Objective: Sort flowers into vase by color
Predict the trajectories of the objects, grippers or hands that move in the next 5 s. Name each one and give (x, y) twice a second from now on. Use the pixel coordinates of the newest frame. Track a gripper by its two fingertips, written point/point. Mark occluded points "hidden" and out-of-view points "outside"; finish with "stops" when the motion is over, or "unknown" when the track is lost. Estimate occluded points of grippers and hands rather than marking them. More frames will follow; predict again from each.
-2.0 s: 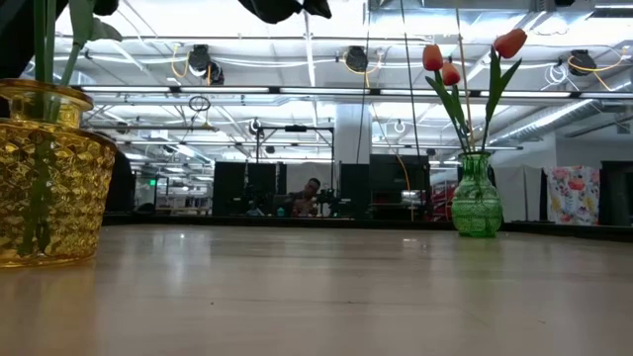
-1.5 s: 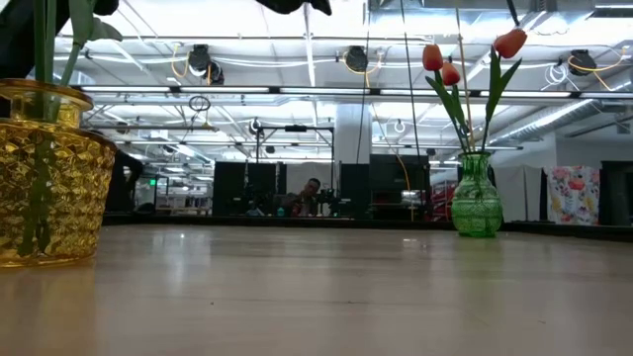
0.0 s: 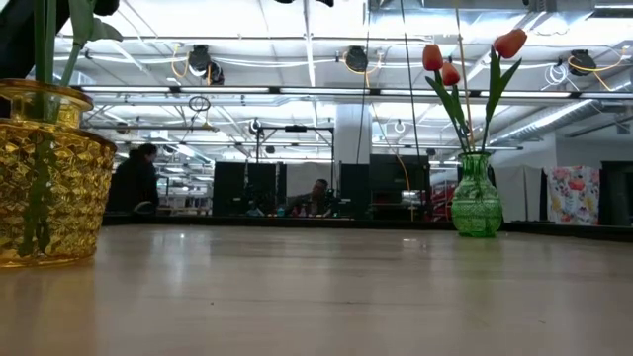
amber glass vase with flowers: (46, 177) (46, 177) (46, 177) (46, 177) (47, 177) (47, 176) (60, 172) (68, 169) stops

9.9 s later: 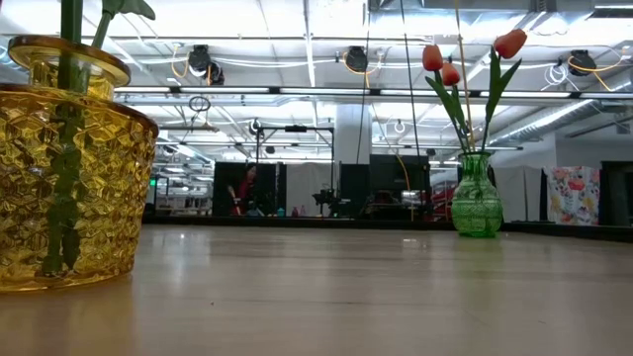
robot's right gripper: outside outside outside outside outside outside outside outside outside outside (566, 28)/(566, 28)

